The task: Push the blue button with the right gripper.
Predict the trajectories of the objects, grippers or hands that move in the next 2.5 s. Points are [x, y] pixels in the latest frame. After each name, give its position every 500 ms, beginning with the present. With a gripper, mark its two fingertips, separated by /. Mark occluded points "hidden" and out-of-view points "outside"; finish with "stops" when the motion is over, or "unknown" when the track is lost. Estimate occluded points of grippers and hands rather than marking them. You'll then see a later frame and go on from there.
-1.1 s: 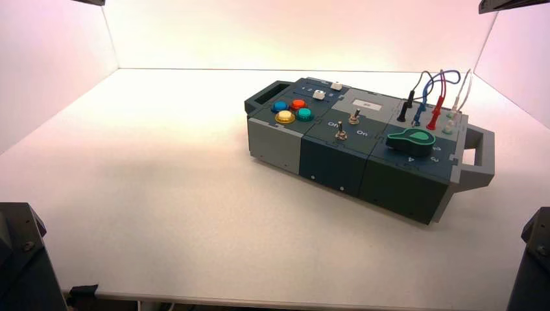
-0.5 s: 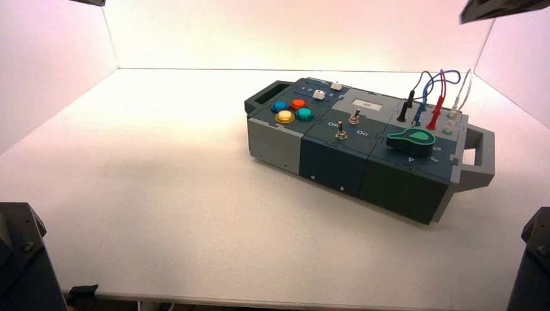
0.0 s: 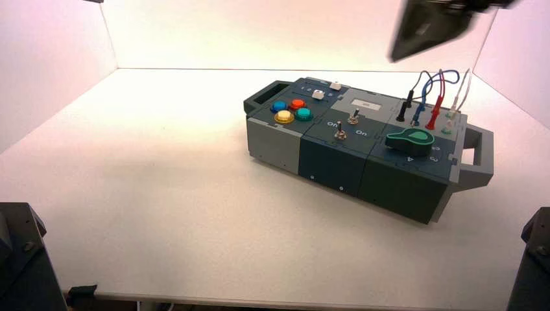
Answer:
robot's right gripper: [402, 50]/[402, 50] [336, 49]/[336, 49] [282, 80]/[282, 80] [274, 86]/[274, 86] [273, 97]/[273, 97] [275, 95]/[275, 94]

